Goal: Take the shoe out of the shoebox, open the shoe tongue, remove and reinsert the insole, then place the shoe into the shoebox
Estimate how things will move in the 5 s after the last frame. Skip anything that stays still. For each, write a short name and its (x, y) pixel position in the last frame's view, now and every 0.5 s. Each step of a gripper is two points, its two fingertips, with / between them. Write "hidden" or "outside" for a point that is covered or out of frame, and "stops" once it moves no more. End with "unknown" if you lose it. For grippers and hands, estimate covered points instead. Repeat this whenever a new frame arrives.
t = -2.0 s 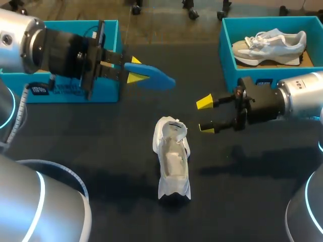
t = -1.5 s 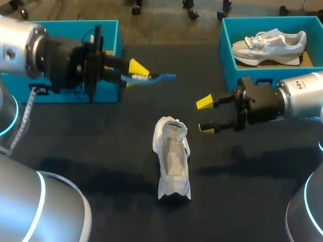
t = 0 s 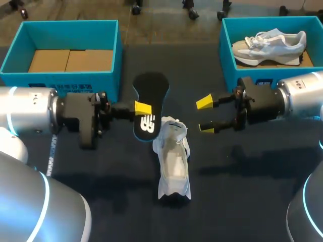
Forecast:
black and blue insole: (150, 105) (157, 107) (161, 107) (168, 107) (172, 107) (174, 107) (175, 106) (176, 106) (177, 108) (178, 113) (178, 113)
robot's left gripper: (152, 112)/(152, 112) (160, 116)/(160, 117) (165, 118)/(165, 118) (173, 117)/(173, 118) (178, 117)/(177, 117) (180, 116)/(179, 117) (180, 117)/(179, 117) (180, 117)/(179, 119) (168, 103)/(162, 118) (152, 92)/(142, 109) (151, 65)/(135, 88)
robot's right gripper: (197, 108)/(199, 127) (196, 101)/(199, 121) (191, 93)/(194, 115) (183, 92)/(188, 113) (177, 93)/(181, 110) (175, 95)/(178, 107) (176, 98)/(177, 105) (177, 101)/(177, 102) (179, 107)/(179, 108) (179, 110)/(180, 111) (179, 110)/(180, 111)

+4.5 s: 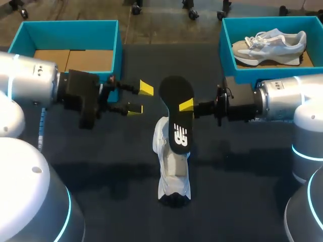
robot's left gripper: (152, 92)/(142, 109) (151, 65)/(135, 88) (159, 52)/(136, 72) (172, 47)/(145, 65) (187, 55)/(157, 68) (190, 60)/(158, 67) (199, 61)/(167, 66) (203, 63)/(170, 65) (187, 65)/(154, 73) (171, 65)/(142, 80) (150, 71)/(128, 91)

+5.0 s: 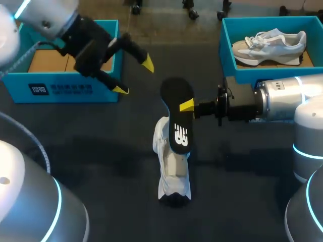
black and blue insole: (178, 114) (178, 114) (178, 114) (178, 114) (179, 111) (180, 110) (181, 111) (181, 110) (181, 109) (174, 118) (158, 137)
robot's left gripper: (150, 71)/(128, 91) (144, 80)/(130, 103) (141, 81)/(135, 106) (155, 83)/(155, 108) (167, 85)/(167, 106) (170, 86)/(169, 102) (175, 87)/(174, 99) (179, 90)/(178, 99) (181, 95)/(180, 97) (176, 99)/(176, 100) (160, 119)/(160, 121)
robot's right gripper: (180, 110)/(180, 111) (180, 110)/(180, 111) (180, 110)/(180, 111) (180, 110)/(180, 111) (180, 109)/(180, 110) (182, 108)/(182, 109) (181, 108)/(181, 109) (181, 108)/(181, 109) (182, 108)/(182, 109) (185, 105)/(188, 113) (199, 107)/(206, 112)

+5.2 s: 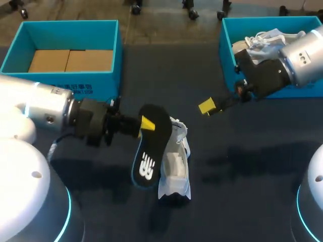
black and blue insole: (152, 145) (142, 168) (149, 178) (152, 184) (155, 195) (158, 197) (162, 201) (166, 201) (168, 197) (169, 194) (168, 191)
robot's left gripper: (153, 131)/(152, 132) (143, 150)/(142, 152) (153, 163)/(153, 165) (154, 166)/(153, 168) (158, 180)/(157, 182) (161, 181)/(160, 183) (165, 184)/(165, 186) (169, 185)/(168, 187) (172, 182)/(171, 184) (174, 173)/(174, 175) (174, 173)/(174, 175)
robot's right gripper: (202, 113)/(208, 114) (213, 128)/(216, 113) (217, 149)/(216, 126) (219, 151)/(217, 128) (209, 165)/(204, 139) (208, 171)/(201, 143) (202, 179)/(198, 153) (198, 179)/(195, 154) (196, 183)/(194, 157) (198, 183)/(196, 157) (202, 178)/(200, 153)

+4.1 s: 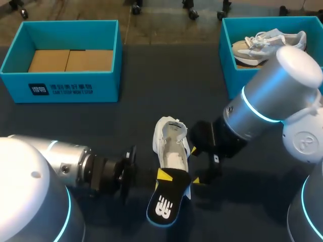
black and blue insole: (169, 196) (169, 193) (168, 190) (168, 187) (170, 183) (171, 180) (173, 176) (175, 172) (177, 168) stops
robot's left gripper: (172, 180)/(172, 182) (174, 172)/(174, 174) (174, 173)/(174, 175) (173, 176)/(173, 178) (175, 173)/(175, 174) (176, 170)/(176, 172) (175, 166)/(174, 168) (176, 166)/(176, 168) (174, 163)/(174, 164) (176, 161)/(176, 166) (179, 160)/(178, 168)
robot's right gripper: (197, 183)/(194, 157) (199, 182)/(197, 157) (202, 178)/(200, 152) (199, 177)/(198, 152) stops

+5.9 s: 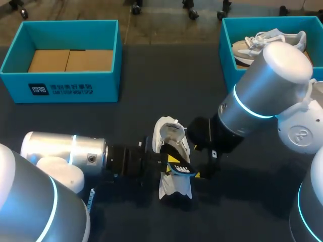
black and blue insole: (178, 161) (179, 158) (179, 160) (177, 159) (176, 156) stops
robot's left gripper: (178, 163)/(178, 165) (180, 162)/(180, 165) (181, 160)/(180, 169) (182, 166)/(181, 168) (180, 164)/(180, 165) (183, 158)/(182, 169) (180, 165)/(180, 167) (181, 160)/(181, 164) (180, 164)/(180, 166) (179, 164)/(179, 165) (184, 156)/(183, 167)

